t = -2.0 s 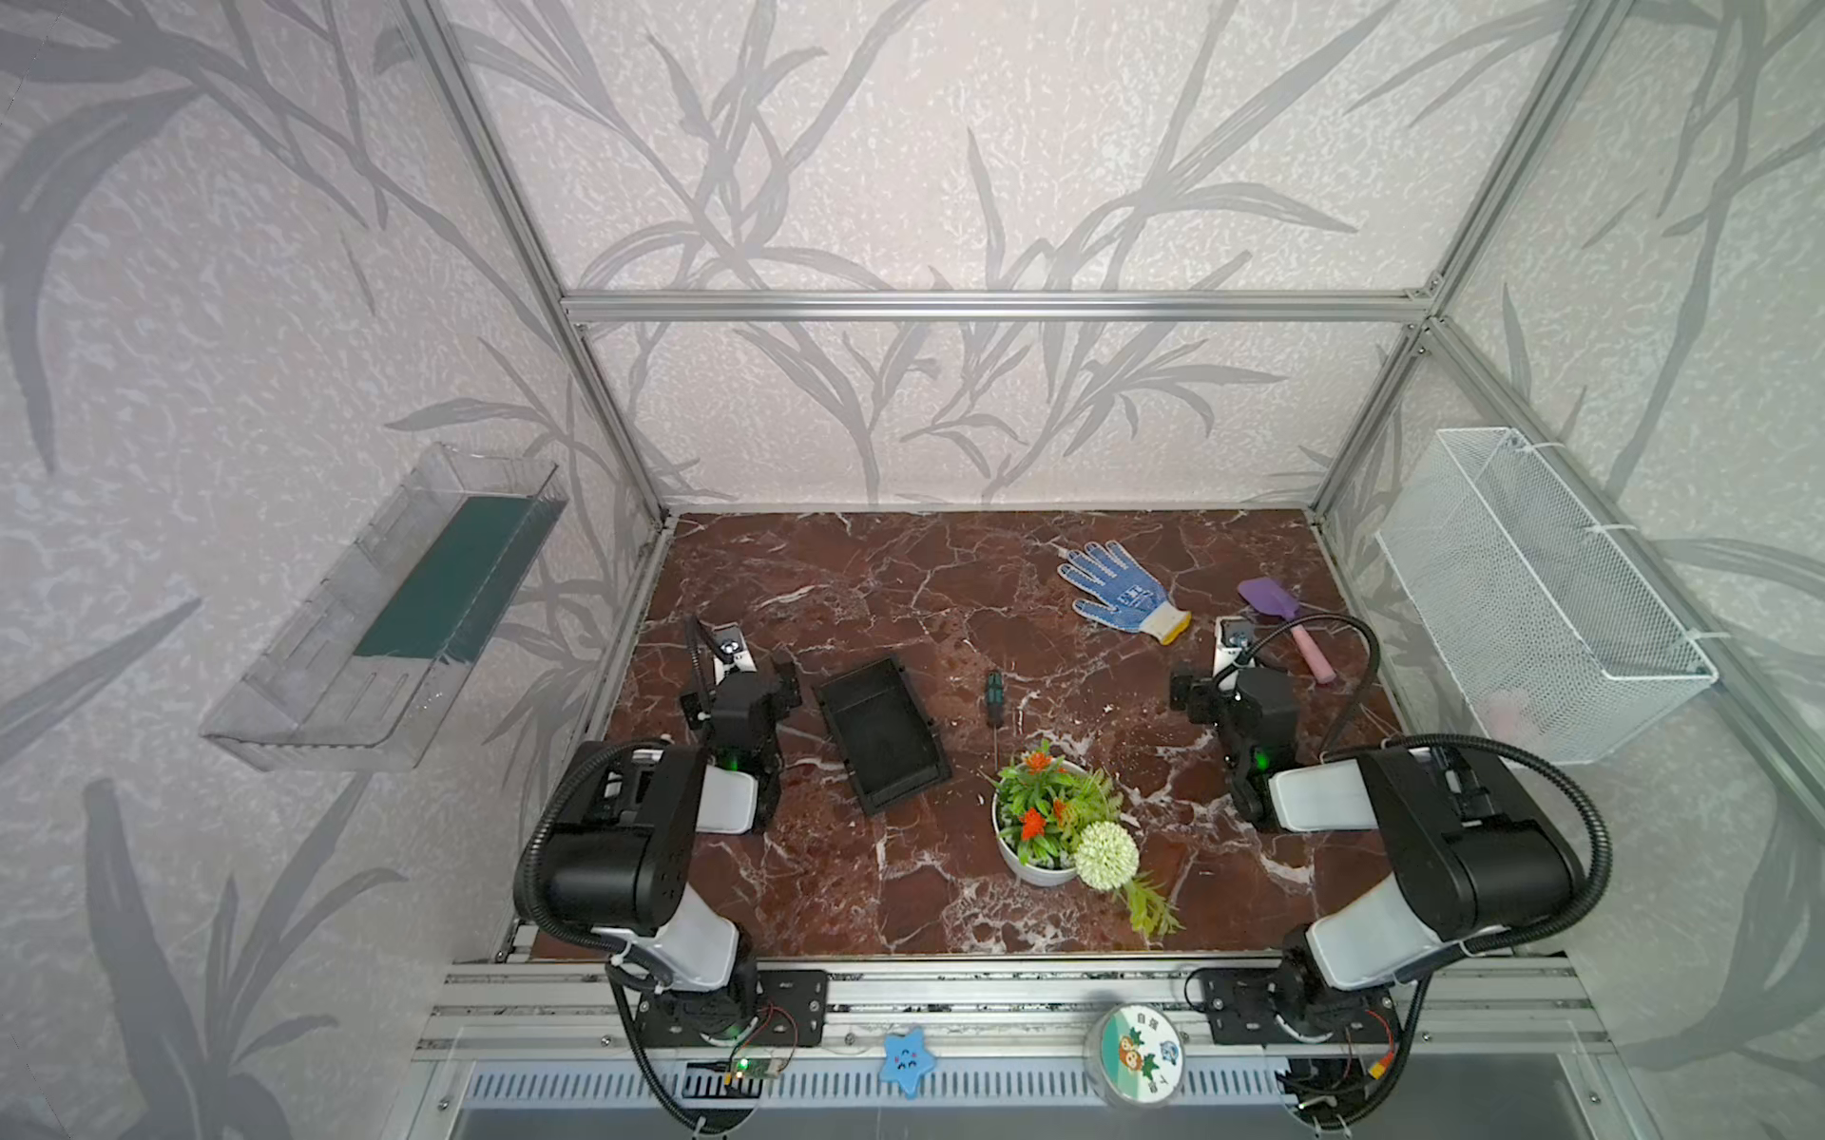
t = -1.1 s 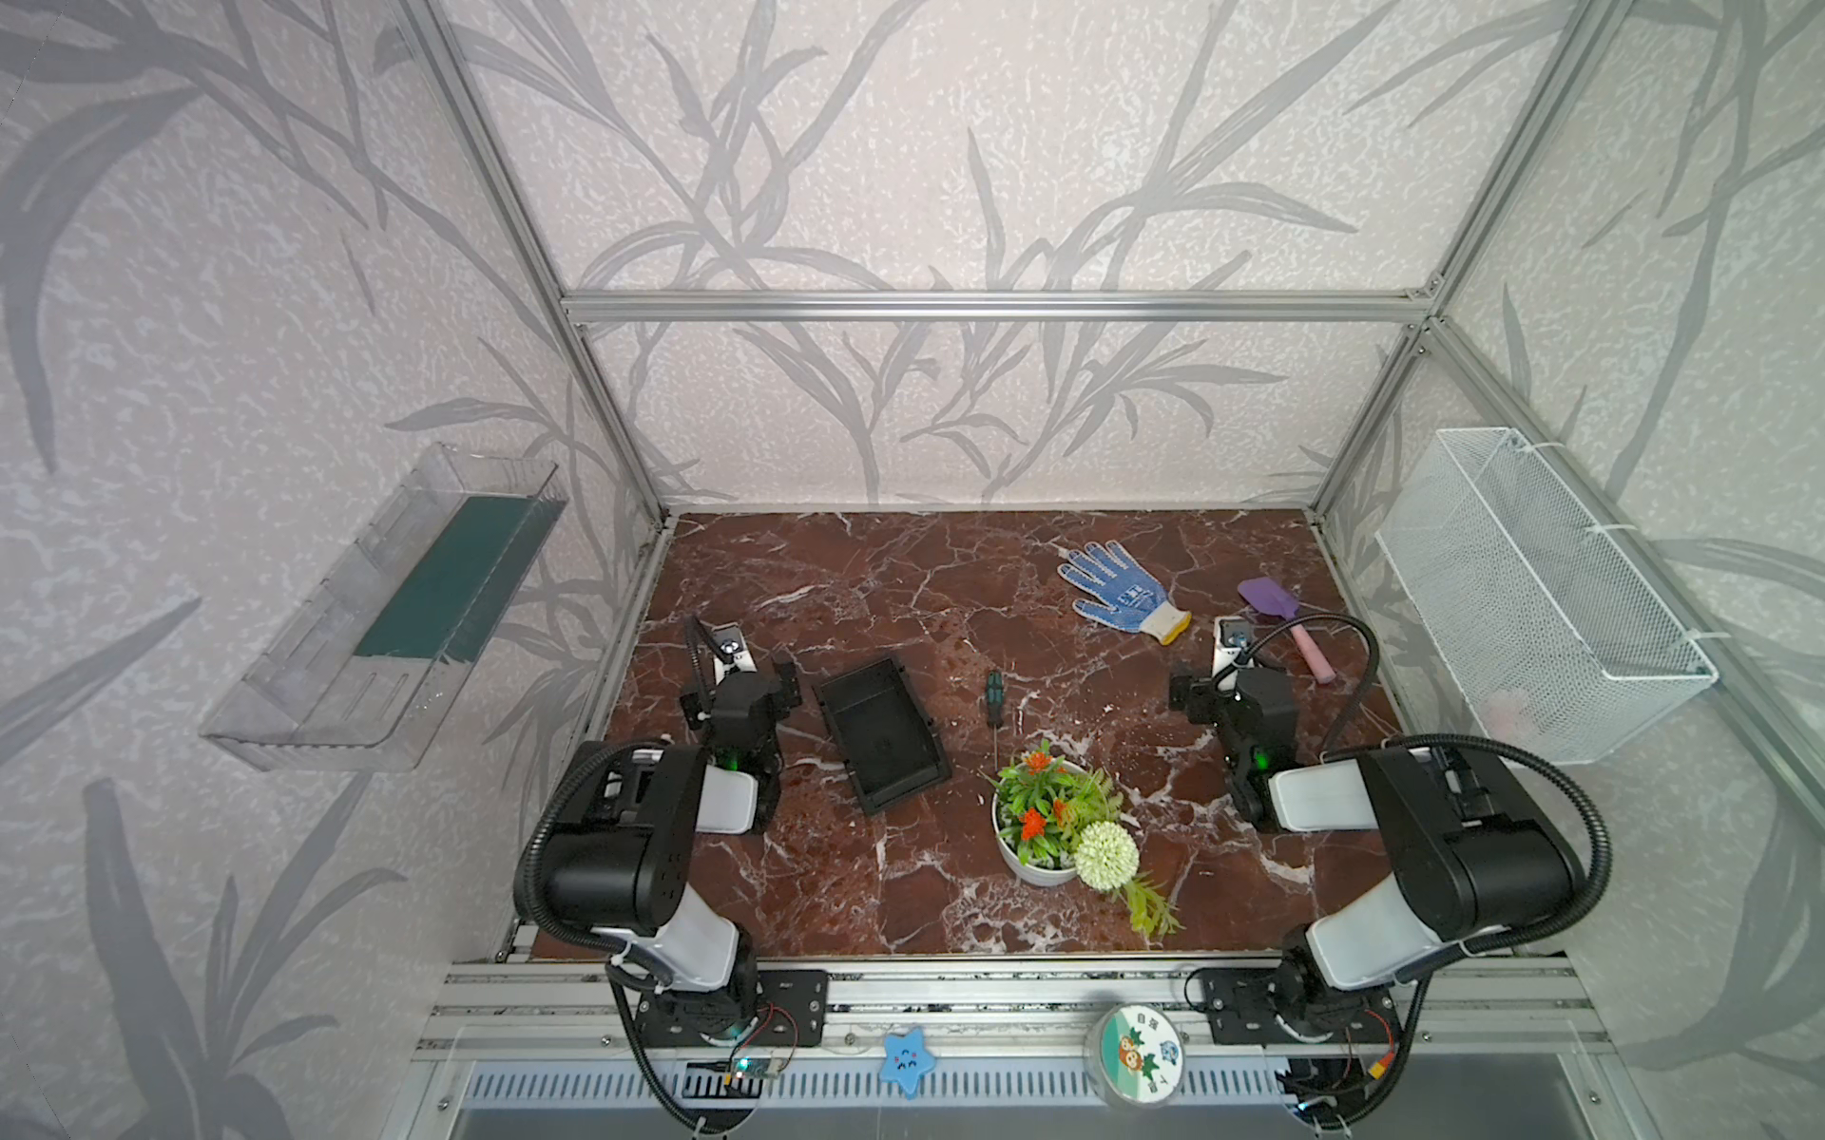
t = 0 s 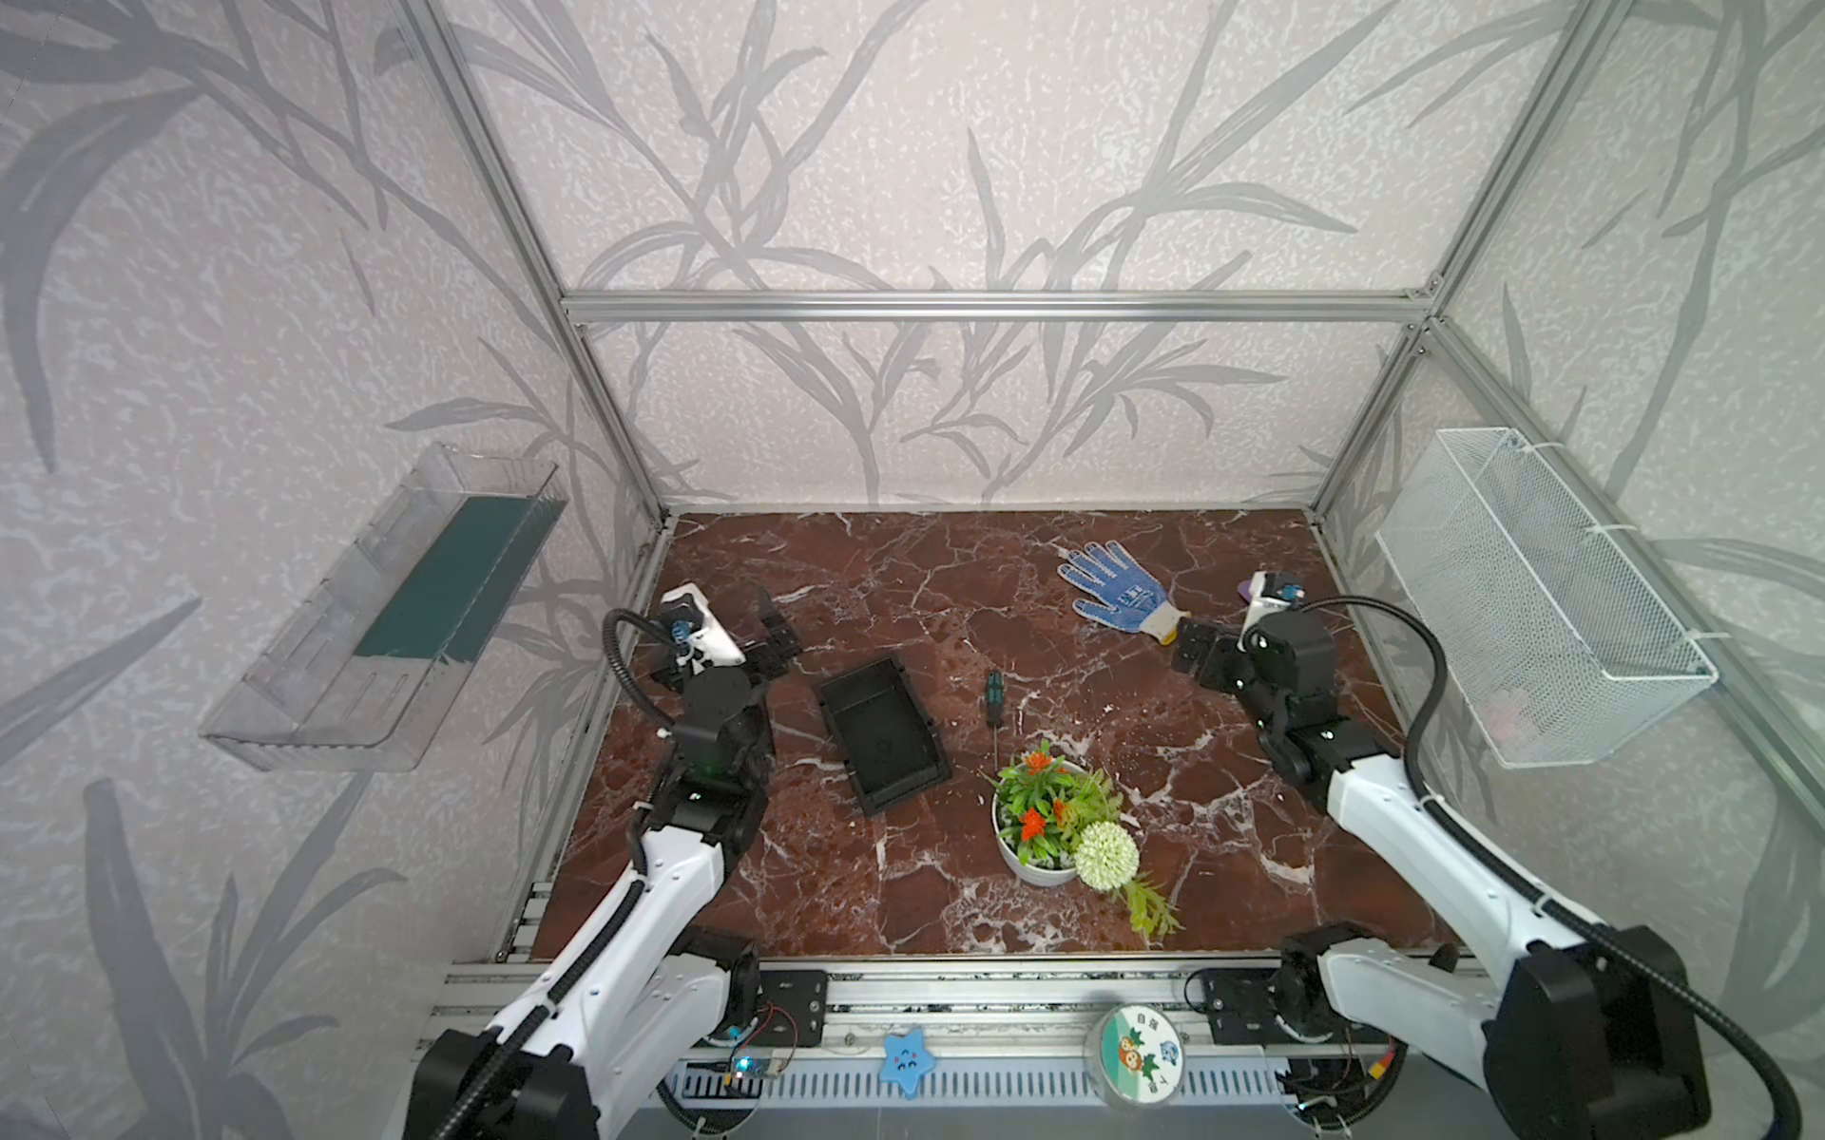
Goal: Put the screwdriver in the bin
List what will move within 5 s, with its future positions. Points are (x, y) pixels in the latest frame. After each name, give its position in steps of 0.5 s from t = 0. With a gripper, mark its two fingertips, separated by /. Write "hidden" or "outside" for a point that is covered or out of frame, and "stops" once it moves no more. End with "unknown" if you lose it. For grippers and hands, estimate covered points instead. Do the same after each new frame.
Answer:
green-handled screwdriver: (995, 707) (995, 707) (995, 707) (995, 711) (1016, 658) (1002, 638) (949, 661) (938, 689) (932, 701) stops
black rectangular bin: (881, 732) (881, 732) (881, 732) (883, 732) (911, 726) (927, 720) stops
left gripper: (673, 644)/(773, 604) (821, 687)/(858, 653) (807, 724)/(835, 704) (834, 728)/(856, 704) (877, 719)/(897, 691) (882, 662)/(908, 648) (842, 651)/(876, 640) (847, 674)/(883, 658) (853, 684)/(895, 673) stops
right gripper: (1175, 653)/(1206, 624) (1018, 661)/(1012, 627) (981, 712)/(1007, 707) (988, 708)/(1004, 705) (1008, 655)/(1023, 650) (989, 628)/(1004, 621) (937, 647)/(951, 639) (924, 671)/(940, 664) (918, 682)/(935, 676) stops

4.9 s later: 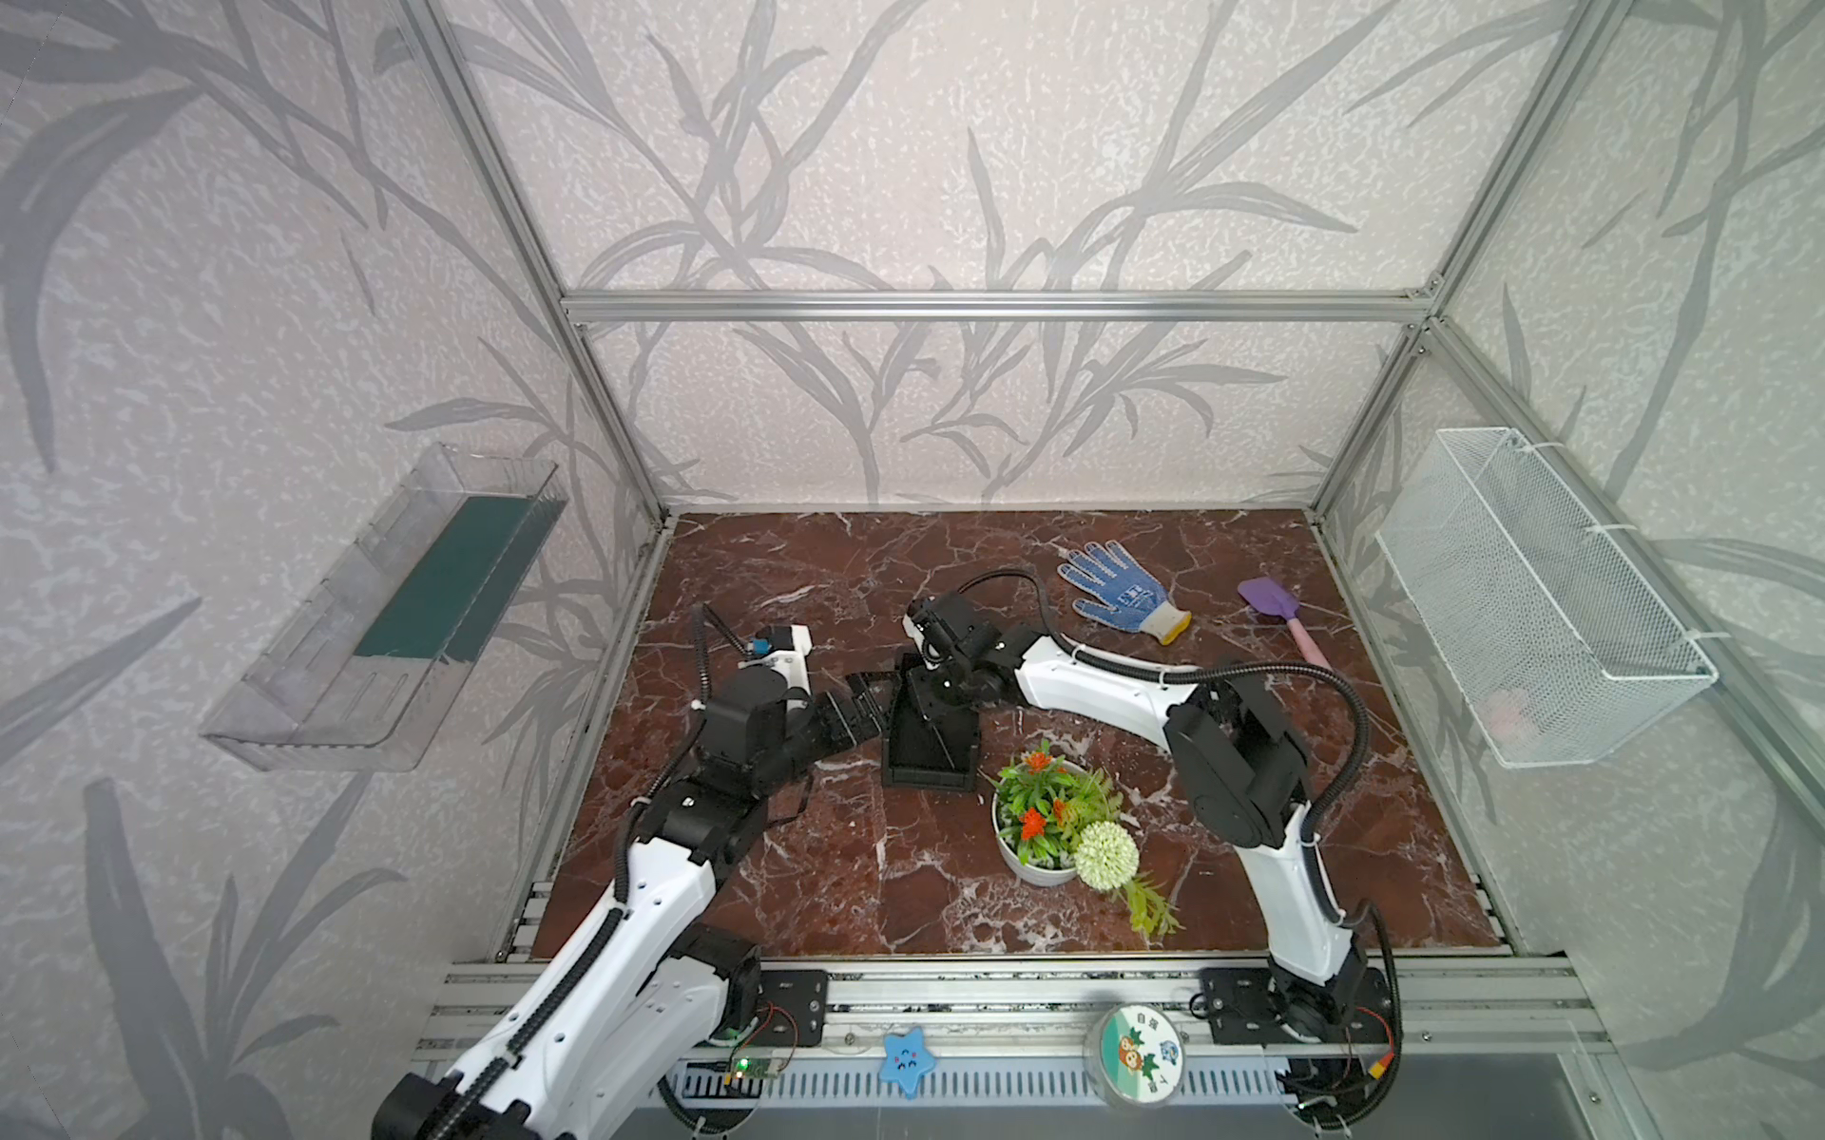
left gripper: (853, 684)/(898, 678) (840, 676)/(883, 671) (810, 647)/(844, 639) (736, 678)/(776, 664) (648, 737)/(704, 714) (665, 712)/(749, 687) (682, 702)/(779, 669) (689, 701)/(791, 664) (685, 706)/(787, 669) (689, 692)/(789, 660) (690, 690)/(790, 658)
right gripper: (912, 690)/(930, 684) (912, 687)/(940, 681) (1005, 648)/(1009, 619) (1092, 646)/(1134, 624) (1163, 665)/(1272, 664) (1163, 673)/(1272, 671) (1165, 681)/(1276, 674) (1164, 686)/(1272, 675) (1161, 685)/(1266, 673) (1165, 694)/(1271, 687) (1178, 694)/(1283, 686)

